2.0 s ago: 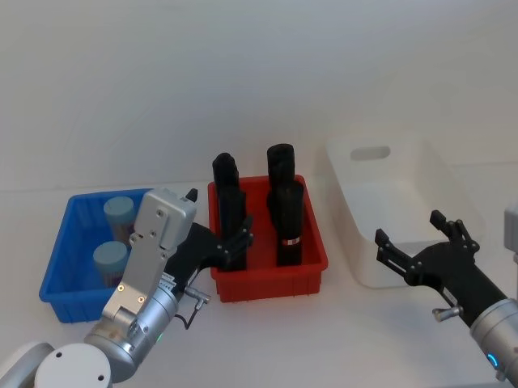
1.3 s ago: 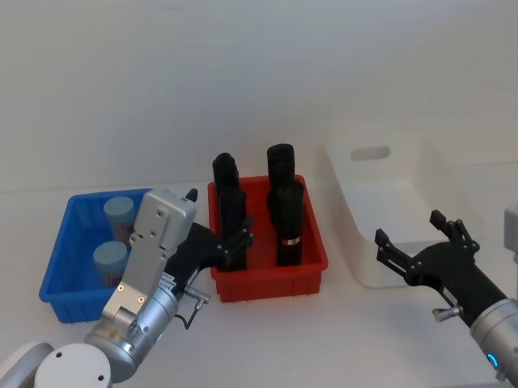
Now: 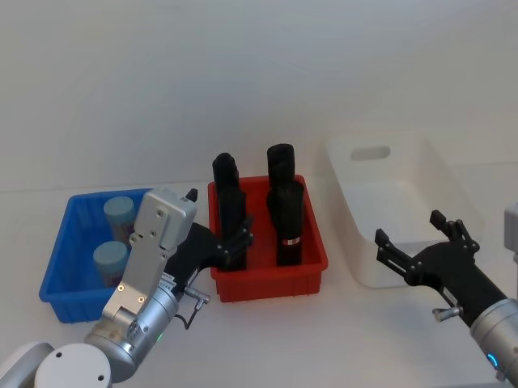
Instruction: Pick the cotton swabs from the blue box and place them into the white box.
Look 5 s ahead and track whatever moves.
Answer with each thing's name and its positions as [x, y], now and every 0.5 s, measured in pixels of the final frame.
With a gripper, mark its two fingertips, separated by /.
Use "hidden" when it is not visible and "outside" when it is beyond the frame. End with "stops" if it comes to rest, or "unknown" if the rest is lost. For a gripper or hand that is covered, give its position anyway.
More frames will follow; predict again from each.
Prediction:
cotton swab jar with light blue lid: [113, 264] hidden hidden hidden [113, 263] [114, 262] [116, 260] [118, 259] [132, 243] [154, 219] [176, 194]
robot's left gripper: [194, 196]/[246, 221] [186, 194]/[239, 217] [160, 196]/[211, 215] [114, 210]/[164, 221] [90, 224]/[139, 232] [86, 237]/[134, 244] [88, 246]/[135, 252] [100, 249]/[130, 254] [104, 229]/[135, 236] [125, 191]/[156, 203] [160, 167]/[190, 184]

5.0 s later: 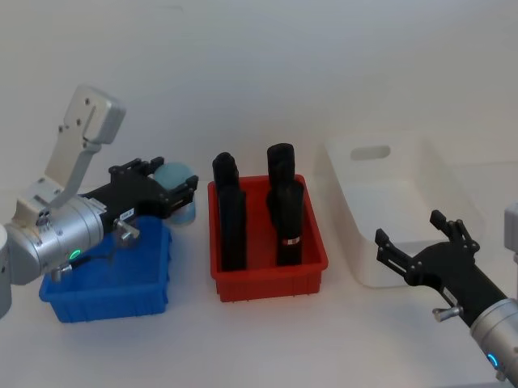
cotton swab jar with light blue lid: [176, 194] [202, 188] [210, 188] [212, 187] [214, 187] [214, 187] [214, 187] [214, 187] [211, 187] [211, 187] [236, 176]
robot's left gripper: [160, 167]/[190, 184] [189, 157]/[217, 177] [198, 155]/[226, 175] [201, 154]/[228, 175] [202, 154]/[229, 175] [202, 154]/[229, 175] [202, 154]/[229, 175] [202, 154]/[229, 175] [201, 154]/[229, 174] [195, 149]/[235, 181] [195, 149]/[235, 181]
robot's right gripper: [379, 234]/[432, 216] [379, 234]/[432, 216] [366, 238]/[417, 216] [321, 245]/[368, 217] [281, 244]/[324, 211] [245, 236]/[285, 200] [217, 224]/[257, 188] [198, 216]/[235, 183] [192, 210]/[217, 188] [191, 209]/[216, 188] [215, 195]/[243, 178]

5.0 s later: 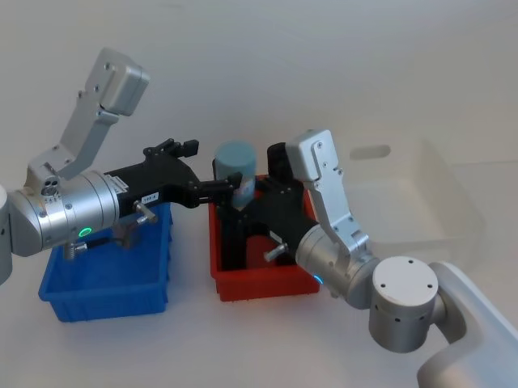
cotton swab jar with light blue lid: [236, 176] [283, 167] [376, 160] [405, 159] [418, 159] [401, 194] [382, 229] stops
robot's left gripper: [195, 149]/[235, 181] [195, 149]/[235, 181] [195, 149]/[235, 181] [195, 149]/[235, 181] [195, 149]/[235, 181] [195, 149]/[235, 181] [195, 149]/[235, 181] [195, 149]/[235, 181] [195, 149]/[235, 181] [195, 155]/[238, 186] [197, 169]/[242, 200]
robot's right gripper: [215, 195]/[243, 178] [258, 182]/[289, 169] [344, 173]/[378, 165] [407, 170]/[441, 165] [402, 170]/[434, 164] [376, 180]/[412, 172] [366, 176]/[411, 165] [377, 153]/[424, 144] [384, 143]/[432, 135] [386, 152]/[435, 143] [387, 179]/[437, 167]

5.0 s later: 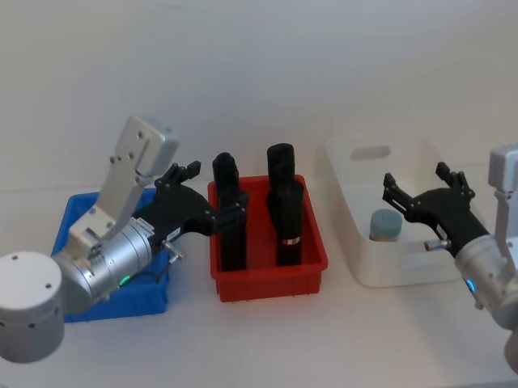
black folded umbrella: [289, 226] [289, 226] [289, 226] [289, 226] [289, 226] [289, 226] [289, 226] [289, 226] [288, 226] [285, 225] [282, 195]
robot's left gripper: [197, 169]/[242, 200] [196, 185]/[246, 212] [194, 196]/[246, 221] stops
robot's right gripper: [387, 179]/[437, 167] [385, 206]/[436, 191] [380, 231]/[432, 212] [379, 234]/[432, 216] [378, 234]/[430, 215] [362, 227]/[411, 205] [327, 221]/[369, 195] [285, 218]/[320, 189] [266, 213]/[296, 187] [266, 200]/[284, 186] [265, 170]/[284, 156]

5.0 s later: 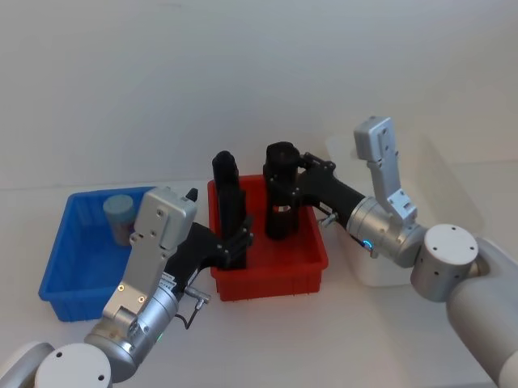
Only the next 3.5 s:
black folded umbrella: [282, 195] [297, 162] [336, 153] [368, 166] [388, 186] [411, 226] [428, 248] [429, 250]
robot's right gripper: [265, 170]/[284, 156] [285, 134]/[307, 122] [324, 123]/[348, 113] [357, 137]/[382, 128] [374, 151]/[400, 143] [369, 161]/[415, 147] stops

